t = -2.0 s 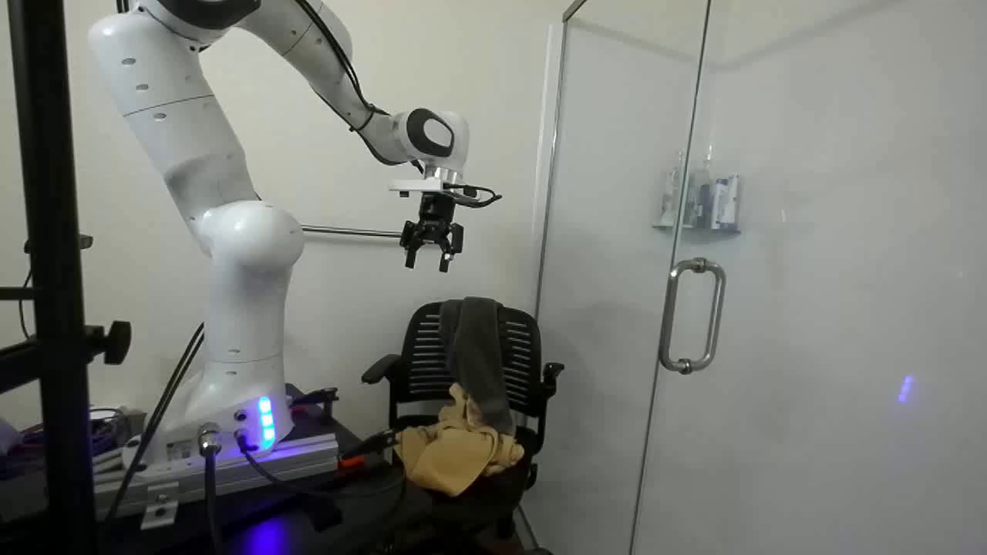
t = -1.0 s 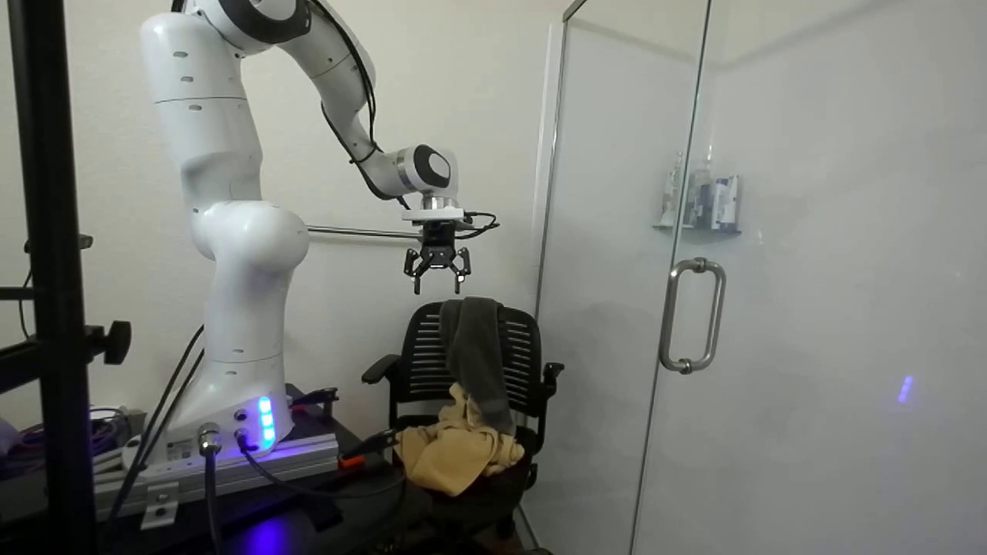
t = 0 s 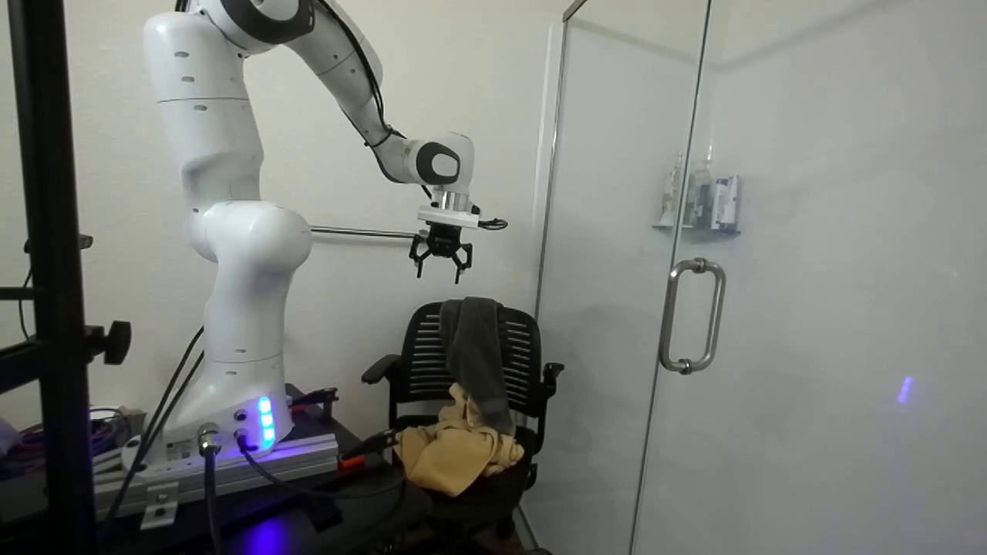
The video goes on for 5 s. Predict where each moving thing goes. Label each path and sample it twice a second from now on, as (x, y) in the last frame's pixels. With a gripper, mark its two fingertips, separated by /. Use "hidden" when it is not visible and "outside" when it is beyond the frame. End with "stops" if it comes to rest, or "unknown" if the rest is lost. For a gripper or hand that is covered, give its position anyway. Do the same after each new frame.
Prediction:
gripper: (456, 282)/(422, 278) (462, 289)/(432, 280) (462, 291)/(433, 281) (474, 301)/(449, 293) (473, 312)/(448, 303) (474, 321)/(448, 311) (472, 320)/(447, 311) (469, 330)/(444, 323) (474, 331)/(449, 329) stops

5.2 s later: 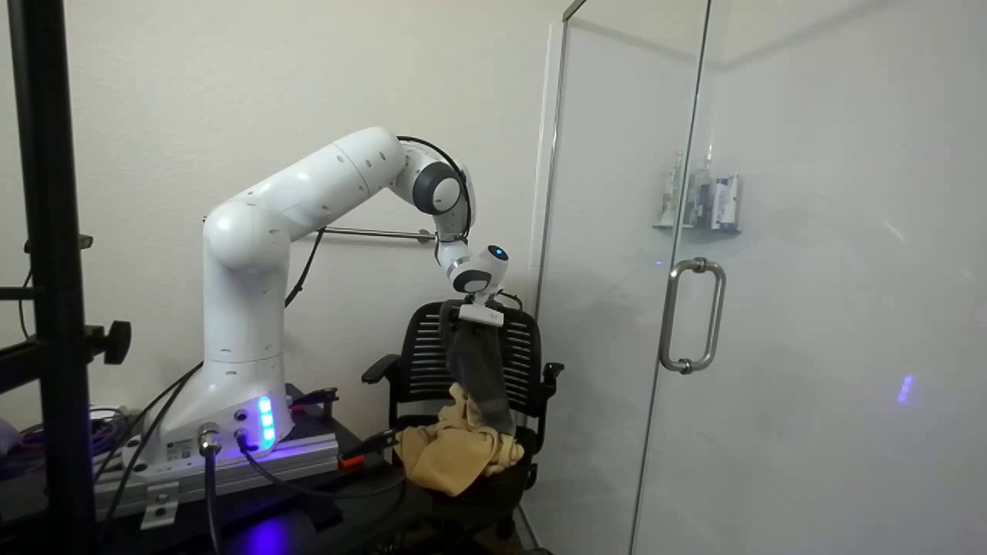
dark gray towel: (477, 359) (477, 350) (477, 340) (481, 326) (498, 297) (479, 303) (472, 333) (466, 361) (463, 367) (454, 368) (434, 368)
gripper: (472, 333)/(453, 330) (466, 336)/(460, 335) (466, 323)/(465, 323) (490, 278)/(488, 278) (501, 233)/(500, 233) (477, 241)/(475, 241) (464, 266)/(462, 266) (459, 313)/(458, 313) (447, 330)/(446, 329) (432, 332)/(431, 331) (421, 320)/(420, 318)

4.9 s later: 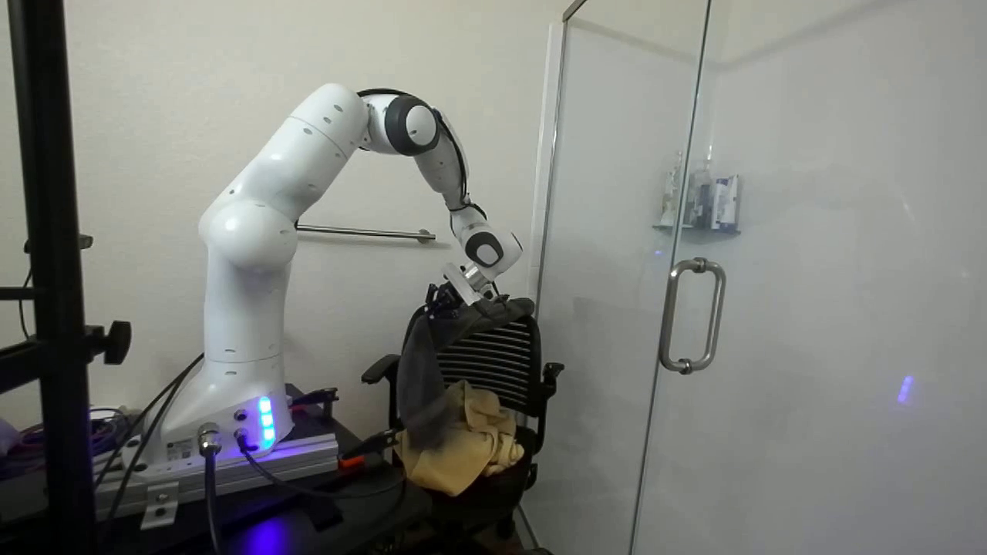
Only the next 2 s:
dark gray towel: (438, 367) (408, 378) (435, 379) (467, 379) (490, 379)
gripper: (423, 321)/(422, 320) (410, 313)/(410, 312) (447, 328)/(445, 327) (487, 323)/(485, 322) (496, 310)/(489, 310)

